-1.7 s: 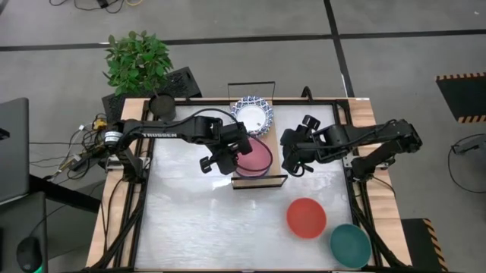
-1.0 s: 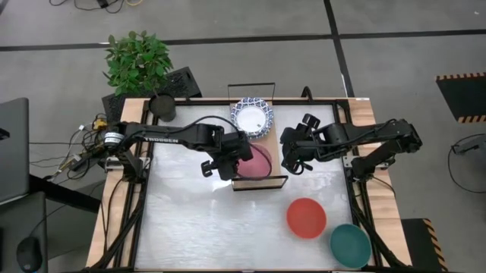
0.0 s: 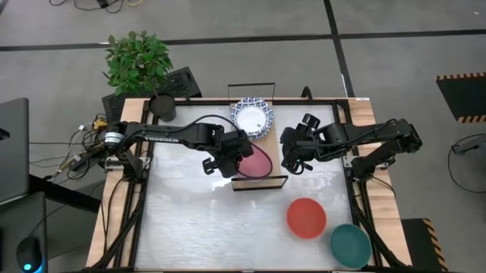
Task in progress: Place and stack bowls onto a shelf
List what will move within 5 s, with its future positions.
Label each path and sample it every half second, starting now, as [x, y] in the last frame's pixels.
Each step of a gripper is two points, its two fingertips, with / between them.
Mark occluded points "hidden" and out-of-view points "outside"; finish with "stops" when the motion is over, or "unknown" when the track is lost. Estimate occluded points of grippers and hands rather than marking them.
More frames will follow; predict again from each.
red bowl: [306, 218] [306, 218] [306, 218] [306, 218] [306, 218] [306, 218] [306, 218] [304, 219] [293, 195] [278, 157] [267, 139]
robot's left gripper: [239, 164]/[234, 166] [234, 154]/[230, 157] [235, 162]/[235, 162] [235, 154]/[235, 154] [223, 147]/[223, 147] [217, 148]/[215, 153] [216, 148]/[213, 155] [216, 148]/[213, 155] [216, 148]/[213, 155] [226, 138]/[223, 144] [231, 132]/[227, 135]
robot's right gripper: [285, 143]/[291, 131] [285, 143]/[290, 131] [284, 143]/[290, 131] [284, 145]/[290, 133] [294, 185]/[301, 175] [305, 199]/[312, 189] [310, 207]/[315, 197] [312, 203]/[313, 202] [303, 197]/[303, 196] [285, 134]/[286, 133] [268, 125]/[268, 124]

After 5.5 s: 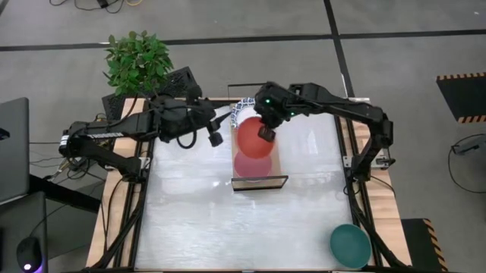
red bowl: [256, 138] [248, 124] [246, 118] [242, 122] [240, 121] [240, 118] [239, 112] [237, 111] [235, 111] [232, 110] [229, 117]
robot's left gripper: [229, 104]/[232, 111] [230, 106]/[233, 113] [228, 104]/[232, 110] [225, 102]/[229, 108] [222, 104]/[227, 109] [222, 105]/[227, 110] [225, 106]/[230, 111] [221, 105]/[225, 111] [219, 101]/[223, 107] [218, 99]/[218, 99] [218, 101]/[218, 101]
robot's right gripper: [260, 123]/[260, 122] [259, 109]/[260, 107] [257, 103]/[258, 102] [251, 106]/[252, 105] [250, 104]/[251, 103] [250, 100]/[251, 98] [252, 95]/[253, 94] [249, 97]/[250, 96] [248, 97]/[249, 96] [245, 95]/[246, 94] [240, 104]/[248, 93]

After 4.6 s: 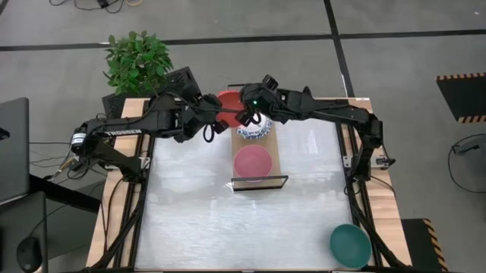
red bowl: [232, 109] [229, 119] [233, 136] [239, 147] [244, 153] [247, 155] [250, 156] stops
robot's left gripper: [218, 99]/[218, 99] [216, 102]/[216, 102] [218, 124]/[218, 124] [231, 134]/[231, 134] [236, 141]/[236, 141] [241, 140]/[241, 140] [243, 143]/[243, 143] [244, 143]/[244, 143] [246, 140]/[248, 144] [239, 127]/[242, 132] [245, 145]/[245, 145]
robot's right gripper: [244, 96]/[246, 94] [244, 107]/[252, 95] [276, 104]/[285, 92] [284, 101]/[294, 90] stops

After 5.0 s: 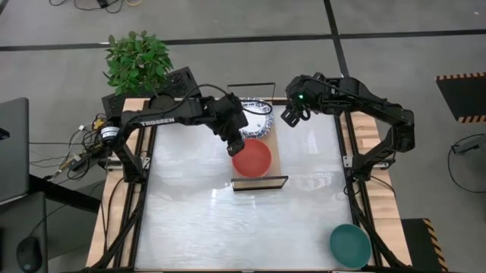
robot's left gripper: [245, 145]/[245, 145] [244, 147]/[244, 147] [243, 148]/[243, 148] [242, 148]/[242, 148] [242, 148]/[242, 148] [242, 148]/[242, 148] [242, 147]/[242, 147] [240, 143]/[240, 143] [234, 146]/[234, 149] [234, 149]/[233, 155] [234, 150]/[233, 155]
robot's right gripper: [287, 103]/[296, 92] [288, 105]/[298, 94] [273, 119]/[281, 109] [258, 134]/[263, 127] [259, 140]/[262, 137] [258, 140]/[259, 138] [256, 143]/[258, 141] [268, 144]/[270, 141] [313, 192]/[319, 182] [336, 215]/[338, 202] [339, 226]/[339, 213]

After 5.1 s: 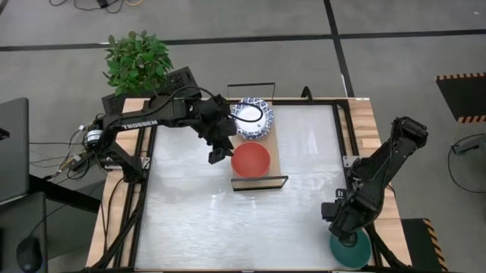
teal bowl: [350, 246] [348, 242] [333, 226] [315, 189] [302, 142] [286, 110] [277, 99] [273, 98] [270, 97] [260, 111] [241, 124]
robot's left gripper: [234, 150]/[233, 155] [233, 146]/[233, 152] [233, 144]/[233, 150] [233, 144]/[233, 150] [239, 134]/[240, 140] [250, 107]/[253, 113] [253, 96]/[257, 103] [254, 93]/[257, 99] [252, 91]/[253, 92] [246, 95]/[246, 95] [230, 109]/[230, 109]
robot's right gripper: [340, 229]/[339, 215] [340, 228]/[340, 215] [334, 216]/[334, 215] [340, 176]/[341, 176] [322, 139]/[323, 139] [306, 98]/[308, 98] [298, 92]/[299, 92] [295, 94]/[296, 94] [289, 96]/[293, 95] [275, 108]/[289, 100] [276, 121]/[289, 111]

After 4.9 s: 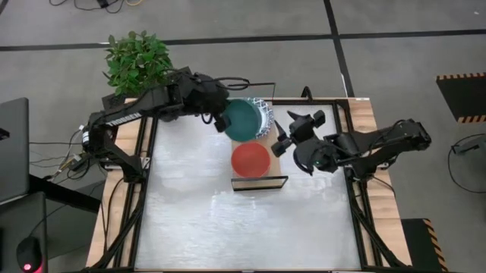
teal bowl: [241, 120] [239, 142] [244, 142] [248, 142] [251, 148] [250, 154] [250, 156] stops
robot's left gripper: [230, 102]/[230, 102] [231, 126]/[231, 126] [235, 125]/[235, 125] [236, 133]/[236, 133] [236, 141]/[236, 141] [235, 146]/[235, 146] [234, 150]/[234, 150] [235, 148]/[235, 148] [236, 152]/[236, 152] [233, 151]/[238, 153] [230, 141]/[237, 146]
robot's right gripper: [275, 120]/[289, 110] [282, 123]/[295, 114] [295, 125]/[309, 119] [296, 127]/[310, 121] stops

